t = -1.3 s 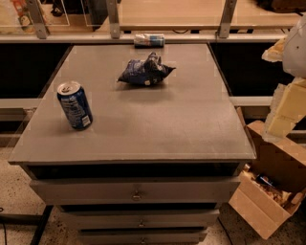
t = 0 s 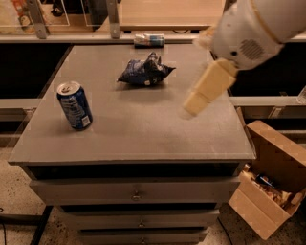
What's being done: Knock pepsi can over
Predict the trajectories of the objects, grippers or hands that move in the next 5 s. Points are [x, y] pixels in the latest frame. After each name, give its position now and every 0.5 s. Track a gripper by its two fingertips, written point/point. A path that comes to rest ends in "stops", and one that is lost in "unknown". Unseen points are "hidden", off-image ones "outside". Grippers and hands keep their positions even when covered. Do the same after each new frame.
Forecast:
robot gripper: [185, 115]/[195, 42] [148, 108]/[164, 35] [124, 104]/[144, 36] [107, 103]/[131, 42] [92, 108]/[118, 50] [77, 113]/[105, 58] [66, 120]/[93, 66] [57, 128]/[81, 74] [48, 130]/[66, 83] [50, 120]/[64, 90] [59, 114]/[72, 87]

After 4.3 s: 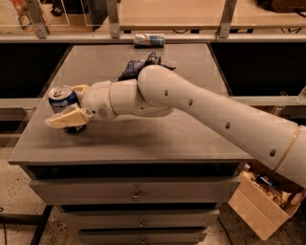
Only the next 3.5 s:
blue Pepsi can: [67, 110] [74, 105] [88, 94] [103, 86] [112, 89] [121, 98] [127, 105] [130, 108]
robot gripper: [47, 122]/[61, 91] [56, 116]/[69, 88] [73, 107]/[83, 78] [92, 102]/[98, 71] [107, 108]/[108, 79] [120, 117]/[121, 90] [127, 124]/[127, 97] [130, 128]/[130, 101]

